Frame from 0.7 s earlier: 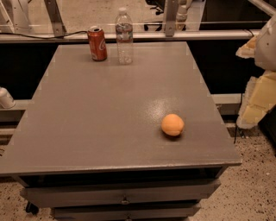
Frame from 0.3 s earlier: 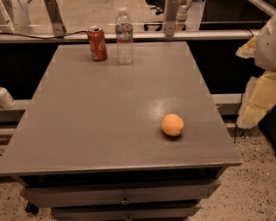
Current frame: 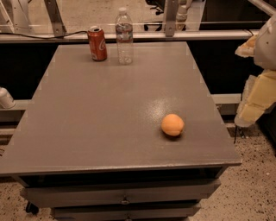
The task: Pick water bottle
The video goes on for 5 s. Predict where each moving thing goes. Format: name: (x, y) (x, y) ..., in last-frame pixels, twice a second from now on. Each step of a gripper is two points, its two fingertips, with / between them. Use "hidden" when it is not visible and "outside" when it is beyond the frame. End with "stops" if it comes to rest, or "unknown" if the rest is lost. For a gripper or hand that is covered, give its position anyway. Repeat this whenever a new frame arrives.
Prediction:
robot gripper: (241, 123)/(236, 52) (223, 110)/(227, 47) (199, 96)/(210, 41) (175, 85)/(193, 36) (158, 79)/(179, 33) (155, 78)/(177, 33) (147, 76)/(173, 34) (135, 69)/(163, 36) (127, 64)/(155, 38) (120, 59)/(147, 37) (116, 54)/(138, 35)

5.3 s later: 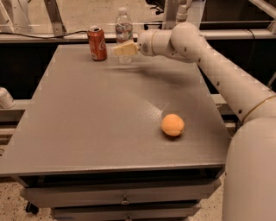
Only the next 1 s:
robot gripper: (113, 50)/(132, 35) (117, 45)/(124, 38) (120, 42)/(126, 36)

